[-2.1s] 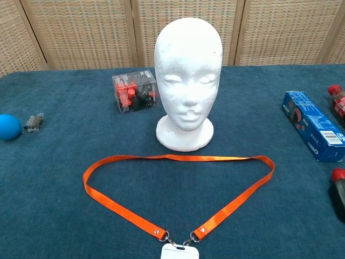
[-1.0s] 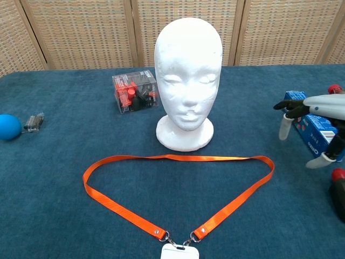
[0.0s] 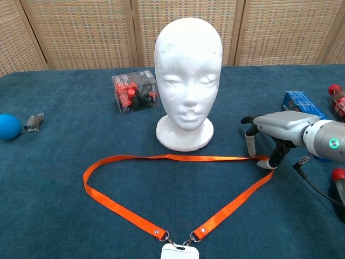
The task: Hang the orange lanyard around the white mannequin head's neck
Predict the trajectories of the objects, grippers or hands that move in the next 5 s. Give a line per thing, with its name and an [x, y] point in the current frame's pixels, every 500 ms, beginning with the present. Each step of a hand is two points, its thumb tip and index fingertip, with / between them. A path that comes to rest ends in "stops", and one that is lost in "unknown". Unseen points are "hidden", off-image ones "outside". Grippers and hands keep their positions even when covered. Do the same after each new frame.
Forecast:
orange lanyard with white badge: [178, 204] [179, 204] [182, 202] [183, 202] [183, 202] [183, 203] [184, 203] [184, 199] [180, 175] [174, 129] [181, 78]
left robot hand: outside outside outside [79, 148]/[96, 119] [108, 160]/[119, 144] [118, 165]/[123, 157] [120, 161]/[122, 159] [120, 146]/[122, 144] [112, 95]/[116, 92] [100, 33]/[103, 30] outside
right robot hand: [258, 163]/[252, 155] [256, 160]/[254, 157] [261, 152]/[259, 149] [263, 148]/[260, 146] [262, 150]/[259, 147] [264, 152]/[262, 149] [264, 153]/[261, 150] [258, 149]/[255, 146] [251, 108]/[247, 104] [245, 42]/[241, 36] outside

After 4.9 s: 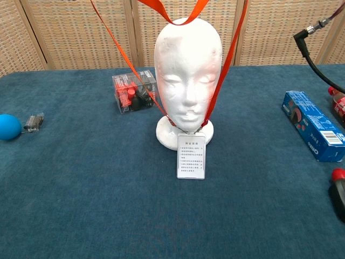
orange lanyard with white badge: [181, 78] [181, 78] [181, 98] [184, 140] stops
left robot hand: outside outside [114, 40]/[121, 0] [90, 42]/[96, 0] [12, 46]/[13, 0] outside outside outside outside outside outside
right robot hand: outside outside [238, 9]/[232, 1] [250, 22]/[240, 0] outside [335, 104]/[319, 66] [285, 166]/[245, 136] [253, 186]/[219, 160] [249, 205]/[214, 180] [247, 211]/[212, 188] [221, 198]/[194, 183]

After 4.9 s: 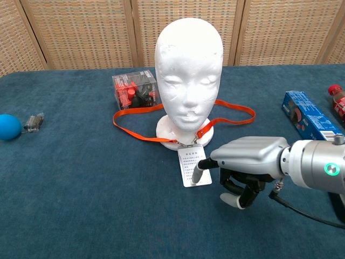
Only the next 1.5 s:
orange lanyard with white badge: [184, 140] [184, 147] [184, 167] [187, 179]
right robot hand: [222, 196]/[195, 182] [219, 211]/[191, 196] [231, 243]/[197, 231] [253, 258]/[215, 257]

